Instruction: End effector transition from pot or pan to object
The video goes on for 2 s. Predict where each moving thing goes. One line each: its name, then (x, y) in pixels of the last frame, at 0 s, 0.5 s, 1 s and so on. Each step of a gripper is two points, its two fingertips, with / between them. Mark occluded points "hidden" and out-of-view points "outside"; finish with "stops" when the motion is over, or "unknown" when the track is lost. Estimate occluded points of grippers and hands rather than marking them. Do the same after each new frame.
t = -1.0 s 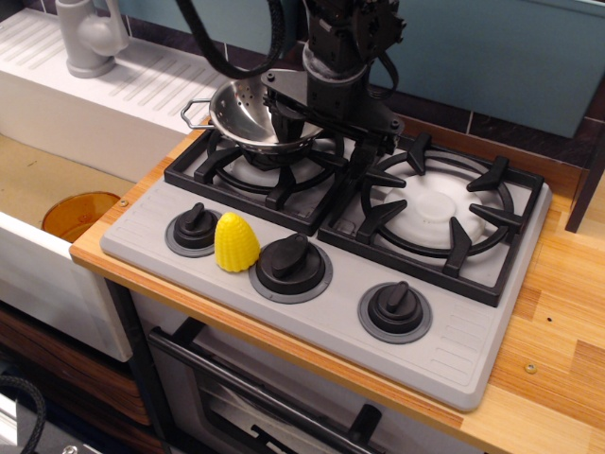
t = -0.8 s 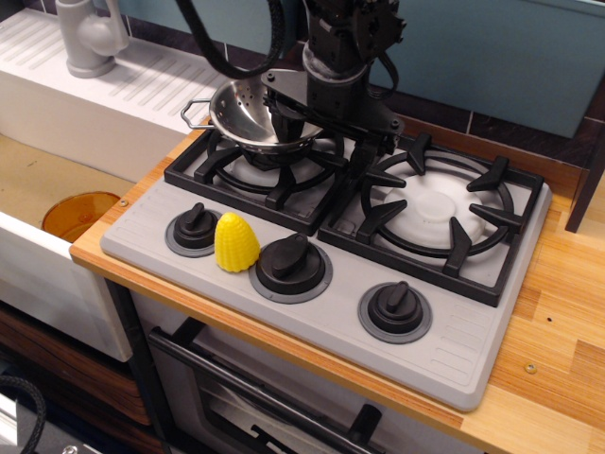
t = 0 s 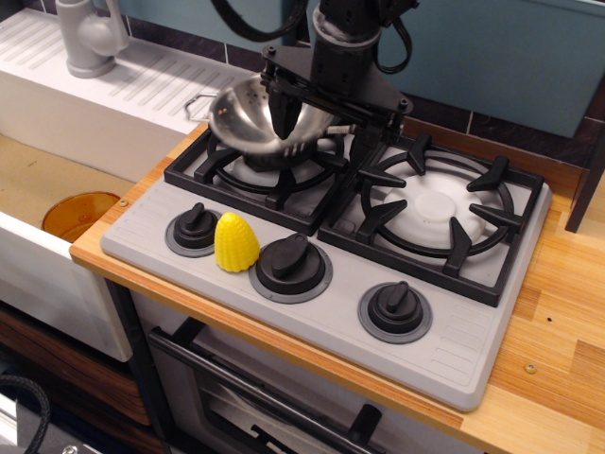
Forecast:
black robot gripper: (283, 139)/(356, 165) (259, 129)/(333, 160) (215, 114)/(290, 155) (206, 172)/(276, 207) (201, 214)/(272, 247)

